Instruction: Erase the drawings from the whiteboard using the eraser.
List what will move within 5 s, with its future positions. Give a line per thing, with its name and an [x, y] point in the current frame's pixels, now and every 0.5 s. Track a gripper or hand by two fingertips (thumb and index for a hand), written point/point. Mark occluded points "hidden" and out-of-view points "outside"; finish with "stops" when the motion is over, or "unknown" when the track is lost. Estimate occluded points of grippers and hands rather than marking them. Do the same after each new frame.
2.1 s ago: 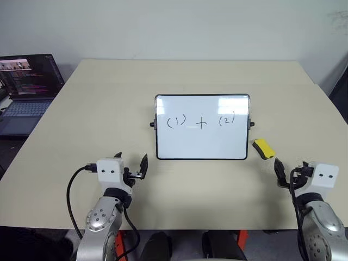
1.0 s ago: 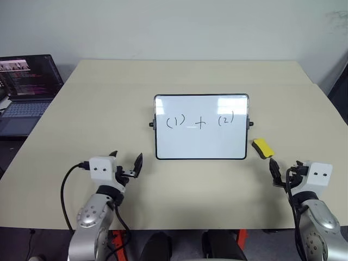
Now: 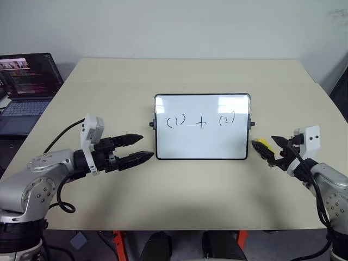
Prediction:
yellow and black eraser: [263, 149] [263, 149] [263, 149] [263, 149] [263, 149] [263, 149] [263, 149] [261, 148] [263, 146] [275, 135] [269, 122]
left gripper: [143, 137]/[154, 153] [139, 130]/[150, 147] [140, 128]/[150, 147] [141, 129]/[151, 148] [142, 129]/[152, 149] [143, 129]/[152, 149] [144, 127]/[152, 148] [143, 126]/[152, 146] [143, 124]/[151, 145] stops
right gripper: [252, 140]/[271, 136] [250, 142]/[269, 138] [247, 145]/[266, 140] [247, 145]/[266, 140] [246, 144]/[265, 140] [246, 145]/[265, 140] [247, 144]/[265, 140] [250, 143]/[262, 140] [253, 141]/[265, 138] [265, 129]/[277, 127] [258, 117]/[271, 114]

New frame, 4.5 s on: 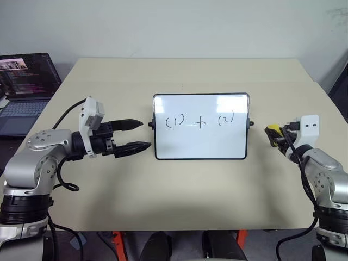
yellow and black eraser: [275, 135] [269, 122] [263, 110] [246, 106] [239, 106] [235, 106] [234, 111] [234, 123] [234, 123] [233, 116] [233, 122]
right gripper: [265, 129]/[277, 127] [258, 117]/[271, 114] [251, 105]/[265, 101] [234, 102]/[248, 98] [228, 102]/[241, 98] [224, 102]/[238, 98] [223, 107]/[237, 104] [224, 119]/[237, 115] [224, 119]/[237, 116] [222, 112]/[236, 108] [222, 118]/[235, 114]

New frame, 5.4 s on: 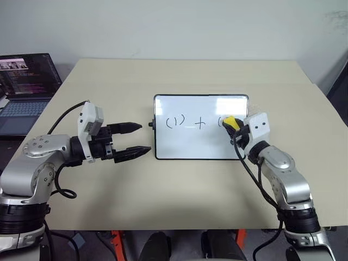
yellow and black eraser: [232, 126] [238, 135] [232, 125] [226, 113] [226, 122] [231, 134] [235, 129] [231, 121] [227, 113] [213, 106] [207, 105]
right gripper: [222, 123]/[234, 118] [227, 133]/[240, 127] [223, 122]/[234, 117] [217, 110]/[228, 106] [216, 119]/[228, 114] [220, 131]/[232, 126] [224, 127]/[236, 121] [220, 118]/[232, 112] [216, 109]/[229, 104] [202, 103]/[215, 97] [197, 103]/[208, 97]

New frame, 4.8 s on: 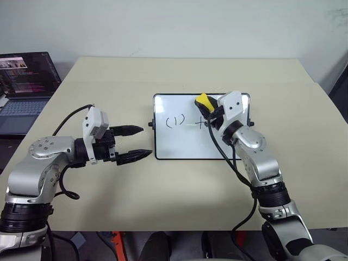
yellow and black eraser: [206, 104] [210, 107] [208, 117] [206, 129] [207, 134] [209, 110] [204, 99] [200, 111] [201, 126] [205, 138] [211, 116]
white marker with black cap: hidden hidden hidden [341, 120] [315, 142] [320, 149] hidden hidden hidden hidden hidden
left gripper: [144, 129]/[152, 151] [143, 130]/[152, 152] [140, 129]/[149, 151] [136, 130]/[147, 152] [136, 129]/[146, 151] [137, 128]/[147, 151] [138, 127]/[147, 149] [136, 129]/[146, 151] [137, 130]/[147, 152] [138, 130]/[147, 153] [142, 127]/[151, 150]
right gripper: [195, 102]/[207, 96] [200, 105]/[211, 98] [198, 115]/[209, 109] [196, 127]/[205, 120] [196, 133]/[205, 125] [195, 108]/[208, 100] [191, 96]/[204, 89] [189, 110]/[198, 102] [190, 125]/[199, 117] [194, 136]/[203, 128] [198, 113]/[209, 105]
human hand: outside outside outside [317, 138]/[282, 133] [296, 159]/[263, 140] [303, 164]/[265, 142] outside outside outside outside outside

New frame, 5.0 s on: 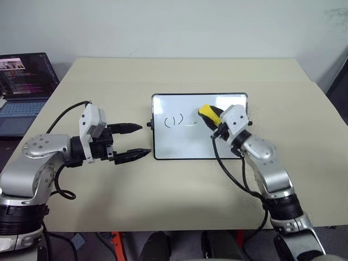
yellow and black eraser: [211, 116] [204, 116] [207, 118] [211, 121] [214, 123] [214, 119] [213, 117] [199, 107] [186, 99] [185, 113] [189, 130]
left gripper: [142, 127]/[151, 150] [140, 129]/[149, 151] [140, 128]/[150, 150] [141, 127]/[150, 149] [141, 126]/[150, 148] [141, 125]/[150, 147] [135, 124]/[145, 146] [130, 126]/[141, 148] [129, 128]/[140, 150] [128, 129]/[140, 152] [128, 130]/[140, 153]
right gripper: [198, 113]/[209, 105] [193, 115]/[203, 107] [196, 116]/[206, 109] [198, 118]/[210, 111] [201, 120]/[213, 113] [201, 117]/[213, 110] [201, 114]/[212, 107] [187, 104]/[198, 97] [175, 97]/[186, 90] [174, 112]/[184, 104] [178, 130]/[186, 121]

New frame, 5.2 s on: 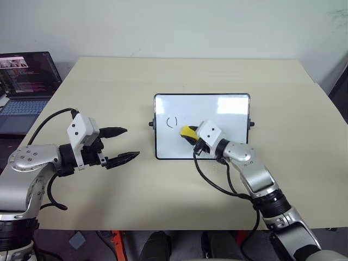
yellow and black eraser: [192, 135] [190, 109] [183, 107] [177, 118] [181, 135] [182, 119] [178, 111] [173, 115] [169, 127] [171, 133] [171, 129]
left gripper: [127, 130]/[140, 152] [130, 129]/[142, 152] [130, 129]/[142, 152] [130, 131]/[142, 153] [129, 131]/[142, 153] [131, 129]/[143, 151] [131, 127]/[144, 149] [131, 126]/[144, 149] [131, 125]/[144, 147] stops
right gripper: [181, 135]/[189, 126] [177, 107]/[189, 99] [172, 105]/[182, 97] [166, 118]/[175, 110] [170, 135]/[177, 126] [170, 119]/[180, 109] [166, 110]/[176, 102] [163, 115]/[171, 106] [159, 127]/[166, 118] [161, 134]/[168, 125] [161, 130]/[168, 121]

